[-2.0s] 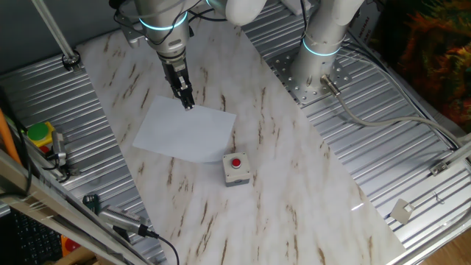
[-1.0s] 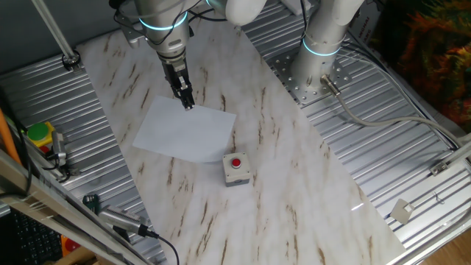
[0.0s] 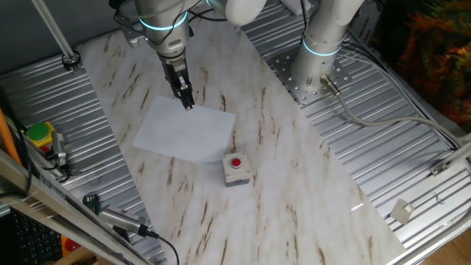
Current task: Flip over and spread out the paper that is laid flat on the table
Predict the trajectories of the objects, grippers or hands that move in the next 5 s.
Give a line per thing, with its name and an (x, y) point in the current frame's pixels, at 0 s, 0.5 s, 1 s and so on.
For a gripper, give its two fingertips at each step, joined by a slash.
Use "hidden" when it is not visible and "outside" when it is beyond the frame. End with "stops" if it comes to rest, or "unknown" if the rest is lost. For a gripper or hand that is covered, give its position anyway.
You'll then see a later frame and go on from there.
gripper: (188, 109)/(175, 85) (189, 108)/(175, 87) (187, 105)/(178, 92) (183, 99)/(183, 99) (183, 99)/(183, 99) (184, 98)/(184, 98) (184, 98)/(184, 98) (184, 98)/(184, 98) (179, 101)/(179, 101) (168, 101)/(168, 101) (166, 97)/(166, 97)

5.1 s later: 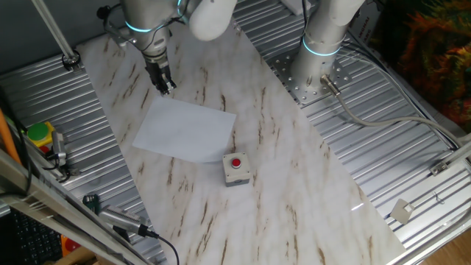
gripper: (165, 98)/(165, 98) (164, 99)/(164, 99) (160, 96)/(160, 96) (159, 98)/(159, 98) stops

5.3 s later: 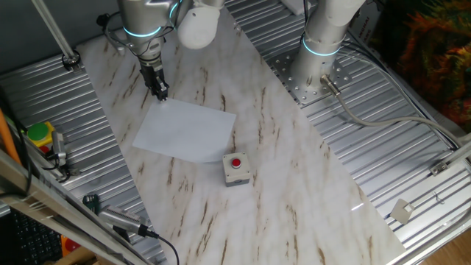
gripper: (162, 104)/(156, 97) (162, 104)/(156, 97) (162, 104)/(156, 98) (162, 104)/(156, 98) (162, 104)/(156, 98) (161, 104)/(156, 99) (159, 101)/(159, 101) (158, 100)/(158, 100) (156, 100)/(154, 98) (159, 114)/(152, 107) (161, 113)/(155, 105)

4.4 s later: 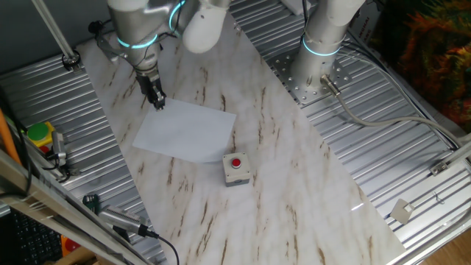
gripper: (159, 112)/(153, 104) (160, 112)/(154, 104) (167, 126)/(162, 117) (180, 136)/(178, 131) (194, 146)/(192, 141) (197, 150)/(195, 145) stops

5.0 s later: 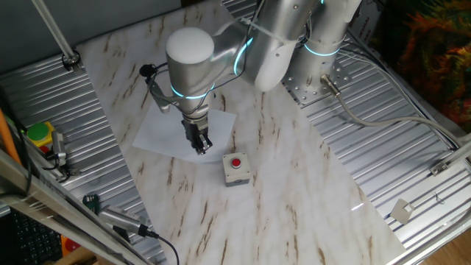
gripper: (199, 153)/(196, 148) (200, 154)/(197, 149) (199, 154)/(197, 149) (201, 158)/(199, 153) (204, 161)/(203, 156) (207, 163)/(205, 158) (208, 167)/(206, 162) stops

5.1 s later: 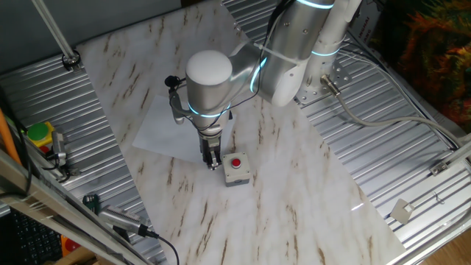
white sheet of paper: (186, 130) (186, 130) (187, 131) (187, 133) (188, 138) (191, 144) (195, 151) (198, 155) (199, 158) (200, 162) (201, 164)
gripper: (211, 168)/(210, 163) (211, 167)/(210, 165) (210, 165)/(210, 165) (209, 163)/(209, 163) (212, 161)/(212, 161) (213, 159)/(213, 159) (217, 155)/(217, 155) (224, 155)/(224, 155) (220, 160)/(220, 160) stops

